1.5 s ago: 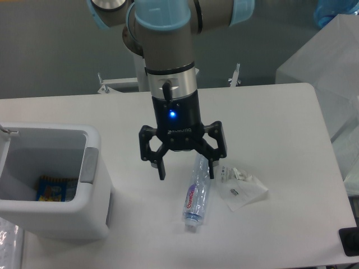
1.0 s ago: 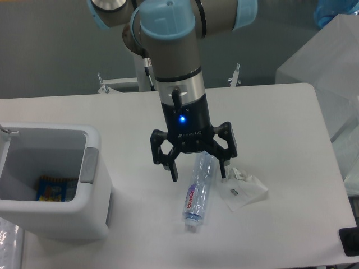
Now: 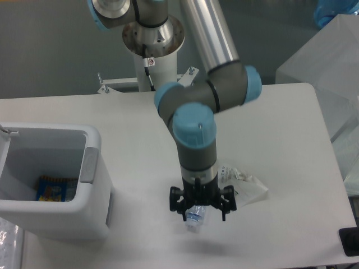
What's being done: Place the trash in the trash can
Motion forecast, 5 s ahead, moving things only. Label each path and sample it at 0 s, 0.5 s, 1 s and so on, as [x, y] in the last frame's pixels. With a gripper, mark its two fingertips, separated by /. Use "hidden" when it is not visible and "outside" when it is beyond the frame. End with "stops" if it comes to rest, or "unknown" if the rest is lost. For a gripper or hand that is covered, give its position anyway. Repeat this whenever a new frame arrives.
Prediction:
clear plastic bottle: [200, 188] [200, 188] [200, 188] [200, 188] [200, 188] [200, 188] [195, 186] [200, 196] [210, 214] [187, 202] [118, 168]
gripper: [223, 218]/[187, 218] [217, 226]/[184, 225] [212, 227]/[180, 225] [206, 226]/[175, 224] [204, 227]/[176, 225] [201, 227]/[183, 226] [197, 227]/[187, 226] [213, 231]/[202, 231] [230, 243]/[217, 244] [208, 217]/[191, 218] [132, 173]/[113, 170]

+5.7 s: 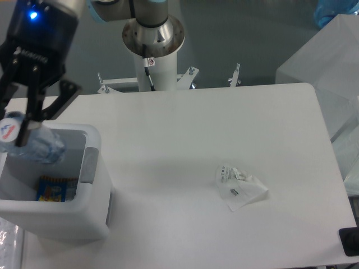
clear plastic bottle: [33, 141] [41, 165] [58, 190] stops
white plastic wrapper: [241, 187] [241, 187] [241, 187] [241, 187] [241, 187] [241, 187] [241, 187] [241, 188] [241, 190] [244, 193] [204, 186]
gripper: [17, 138]/outside [19, 158]/outside [88, 161]/[31, 145] [233, 160]/[189, 163] [264, 159]/[227, 164] [258, 165]/[227, 171] [253, 167]/[225, 173] [246, 173]/[226, 177] [240, 174]/[231, 176] [244, 174]/[242, 175] [221, 167]/[219, 167]

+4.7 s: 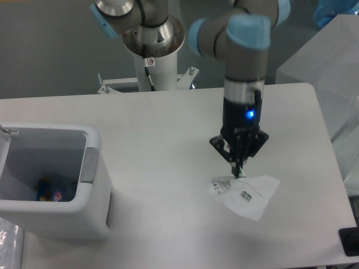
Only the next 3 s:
white plastic wrapper: [245, 194] [171, 180] [97, 166] [24, 151] [37, 171] [55, 182] [55, 182]
gripper: [237, 173]/[235, 173] [175, 165]/[171, 165] [52, 124]/[49, 123] [18, 126]/[14, 124] [36, 139]/[26, 136] [54, 140]/[7, 124] [192, 167]/[144, 167]

